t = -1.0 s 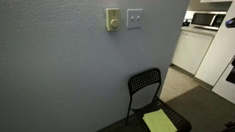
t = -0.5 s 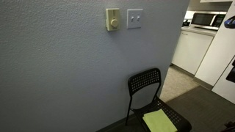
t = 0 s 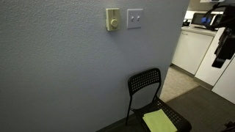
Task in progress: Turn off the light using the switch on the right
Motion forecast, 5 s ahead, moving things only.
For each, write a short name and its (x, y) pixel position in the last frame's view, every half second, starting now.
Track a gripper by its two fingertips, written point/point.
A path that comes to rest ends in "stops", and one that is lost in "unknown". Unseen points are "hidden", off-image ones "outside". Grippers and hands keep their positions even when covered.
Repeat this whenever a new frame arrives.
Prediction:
gripper: (217, 54)/(216, 66) (200, 43)/(202, 55) (200, 43)/(202, 55) (186, 28)/(188, 43) (167, 16)/(169, 30) (157, 11)/(159, 23) (154, 12)/(157, 25) (145, 15)/(151, 27) (143, 14)/(150, 26) (139, 15)/(145, 27) (139, 17)/(144, 28)

